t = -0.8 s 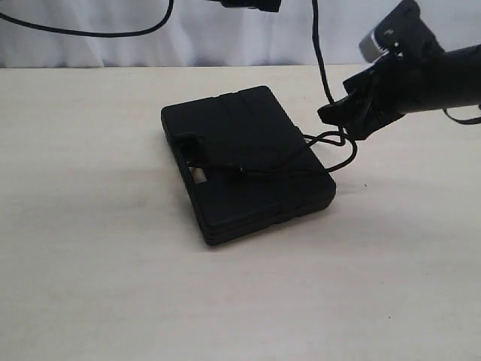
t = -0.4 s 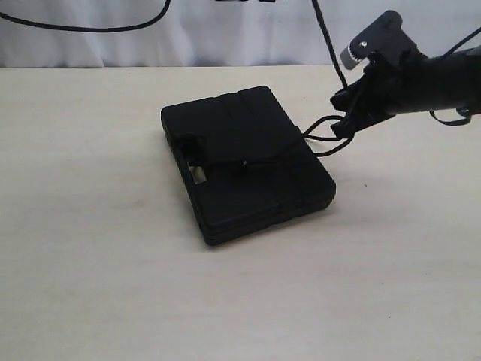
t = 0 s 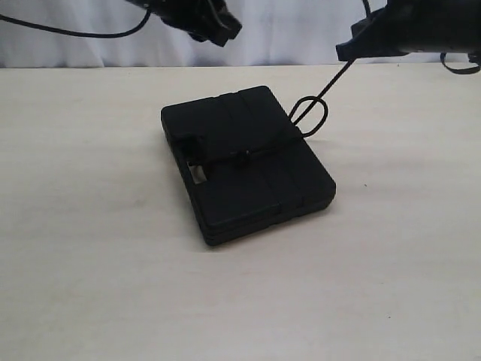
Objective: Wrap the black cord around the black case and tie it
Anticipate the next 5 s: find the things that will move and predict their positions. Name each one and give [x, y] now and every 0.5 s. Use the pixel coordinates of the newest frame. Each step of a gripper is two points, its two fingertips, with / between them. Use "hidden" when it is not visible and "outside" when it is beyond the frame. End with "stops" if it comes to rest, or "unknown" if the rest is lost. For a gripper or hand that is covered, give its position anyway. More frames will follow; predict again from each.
black plastic case: [247, 164] [256, 165] [250, 166] [244, 168] [211, 167] [205, 169] [205, 174] [198, 160] stops
black cord: [296, 125] [307, 132] [308, 134] [309, 136] [302, 134] [302, 142] [304, 155] [301, 137] stops
left gripper: [223, 44]/[239, 29] [161, 147]/[179, 110] [173, 155]/[193, 118] [185, 162]/[208, 126] [160, 152]/[182, 118] [154, 155]/[176, 118] [155, 157]/[176, 120] [147, 150]/[169, 116] [147, 117]/[164, 78] [122, 109]/[145, 58] [43, 135]/[62, 104]
right gripper: [337, 47]/[340, 59] [337, 34]/[340, 47] [338, 33]/[340, 46] [339, 32]/[341, 45] [429, 35]/[427, 52] [460, 105]/[468, 124] [449, 148]/[464, 177] [458, 147]/[466, 173] [464, 110]/[476, 103] [476, 92]/[479, 119] outside

